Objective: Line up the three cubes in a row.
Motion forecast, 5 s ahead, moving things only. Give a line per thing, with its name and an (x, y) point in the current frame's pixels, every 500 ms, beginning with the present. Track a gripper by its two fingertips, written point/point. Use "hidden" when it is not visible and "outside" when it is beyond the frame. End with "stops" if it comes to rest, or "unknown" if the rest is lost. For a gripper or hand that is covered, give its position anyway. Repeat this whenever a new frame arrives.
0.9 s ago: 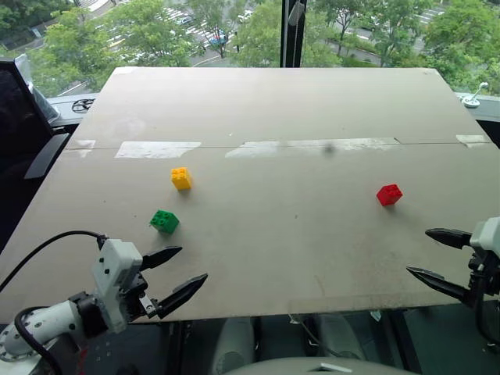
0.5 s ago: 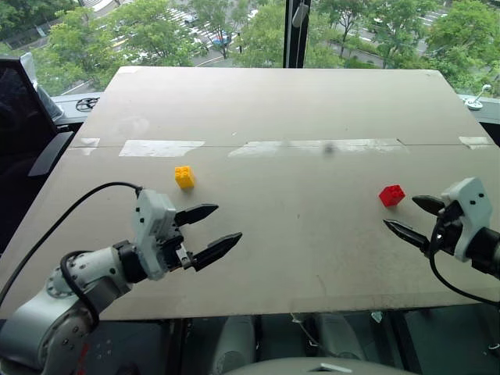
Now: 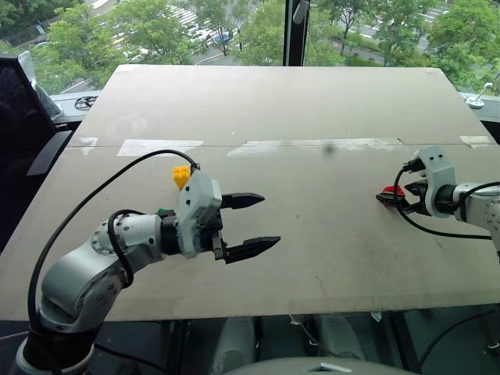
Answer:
red cube: (391, 195) (391, 195) (360, 185) (320, 190) (314, 191) (318, 191) stops
green cube: (164, 221) (164, 221) (164, 221) (164, 221) (164, 221) (164, 221) (164, 221) (164, 221) (176, 216) (214, 207) (253, 198)
left gripper: (265, 198)/(280, 237) (267, 202)/(281, 243) (250, 214)/(266, 252) (243, 218)/(262, 256) (237, 222)/(258, 260) (216, 216)/(243, 244) (148, 207)/(185, 219) (159, 205)/(187, 218) (177, 205)/(195, 213) (217, 197)/(230, 209) (257, 189)/(265, 204)
right gripper: (403, 187)/(376, 196) (392, 189)/(377, 198) (361, 177)/(348, 195) (317, 180)/(314, 201) (310, 181)/(310, 202) (305, 165)/(307, 196) (309, 185)/(305, 234) (315, 187)/(308, 238) (320, 187)/(311, 237) (341, 191)/(327, 236) (363, 194)/(343, 235)

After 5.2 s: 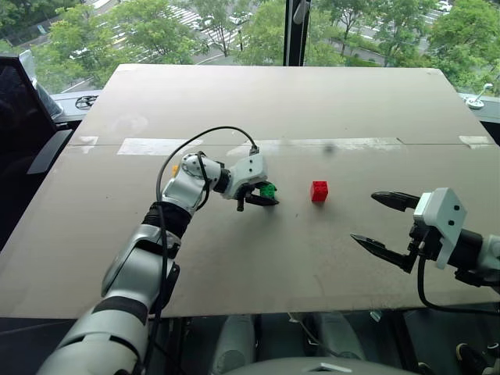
yellow cube: (182, 177) (182, 177) (182, 177) (182, 177) (182, 177) (182, 176) (194, 176) (217, 183) (230, 194) stops
left gripper: (273, 185)/(279, 202) (279, 185)/(283, 205) (261, 171)/(267, 194) (204, 154)/(224, 173) (165, 163)/(196, 171) (167, 168)/(195, 169) (187, 169)/(205, 174) (216, 175)/(228, 187) (233, 184)/(237, 203) (240, 184)/(243, 203) (210, 190)/(217, 213)
right gripper: (371, 195)/(350, 234) (372, 195)/(350, 235) (371, 196)/(349, 236) (362, 195)/(342, 236) (352, 195)/(334, 237) (349, 195)/(331, 237) (347, 191)/(329, 235) (348, 193)/(329, 237) (351, 199)/(330, 243) (357, 199)/(334, 242) (381, 211)/(360, 253)

